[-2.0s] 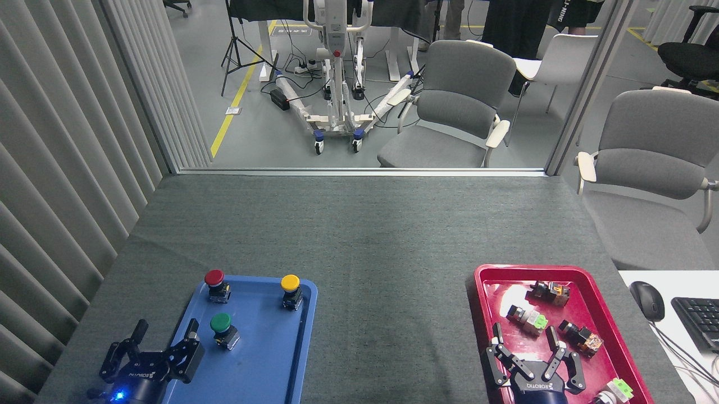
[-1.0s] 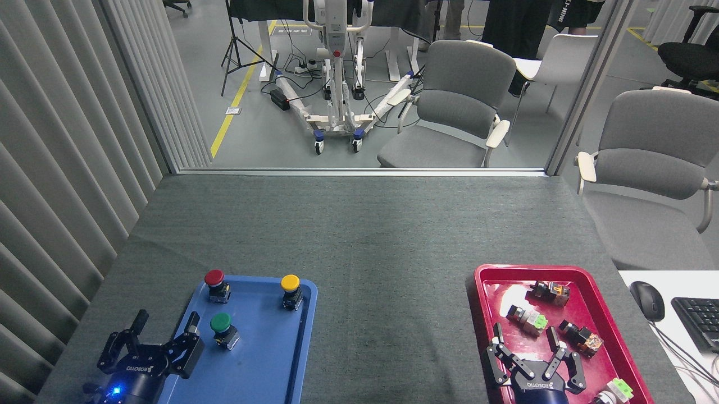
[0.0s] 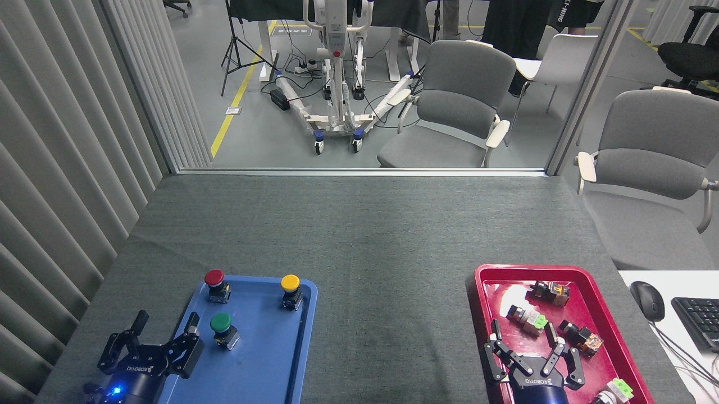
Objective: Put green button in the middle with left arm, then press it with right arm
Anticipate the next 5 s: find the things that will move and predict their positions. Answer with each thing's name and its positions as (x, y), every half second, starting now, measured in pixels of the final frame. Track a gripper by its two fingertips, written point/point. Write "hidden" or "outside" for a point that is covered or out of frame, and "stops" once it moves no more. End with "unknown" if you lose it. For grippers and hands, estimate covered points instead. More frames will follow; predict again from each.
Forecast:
green push button: (225, 332) (225, 332) (225, 332) (225, 332) (224, 332) (232, 327) (301, 319) (372, 328) (391, 340) stops
robot's left gripper: (147, 309)/(193, 310) (149, 311)/(196, 314) (189, 317)/(229, 328) (199, 322)/(238, 333) (220, 319)/(240, 324) (227, 316)/(227, 316) (314, 303)/(314, 303) (385, 314)/(385, 314) (390, 325)/(408, 339) (378, 313)/(413, 340) (223, 290)/(266, 299)
robot's right gripper: (545, 322)/(496, 320) (545, 322)/(495, 321) (545, 322)/(495, 321) (546, 322)/(496, 321) (546, 322)/(496, 321) (546, 322)/(496, 321) (546, 323)/(496, 321) (546, 323)/(496, 321) (546, 323)/(496, 321) (546, 324)/(496, 323) (507, 318)/(460, 322)

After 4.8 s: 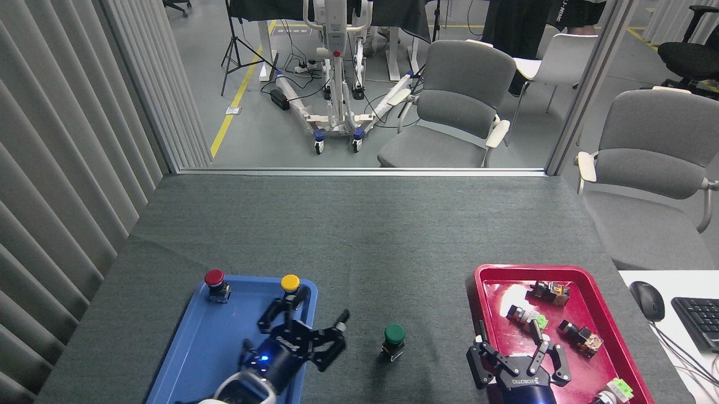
robot's left gripper: (307, 287)/(345, 307) (180, 316)/(227, 321) (174, 338)/(222, 342) (168, 336)/(216, 339) (166, 340)/(214, 342) (165, 337)/(212, 338) (140, 330)/(190, 329) (138, 331)/(187, 329) (136, 331)/(186, 329) (136, 328)/(186, 325) (129, 322)/(179, 318)
robot's right gripper: (529, 320)/(480, 322) (473, 309)/(432, 315) (405, 304)/(403, 304) (396, 315)/(396, 315) (398, 327)/(398, 327) (401, 325)/(399, 325) (443, 309)/(398, 315) (514, 321)/(467, 318) (537, 330)/(489, 328) stops

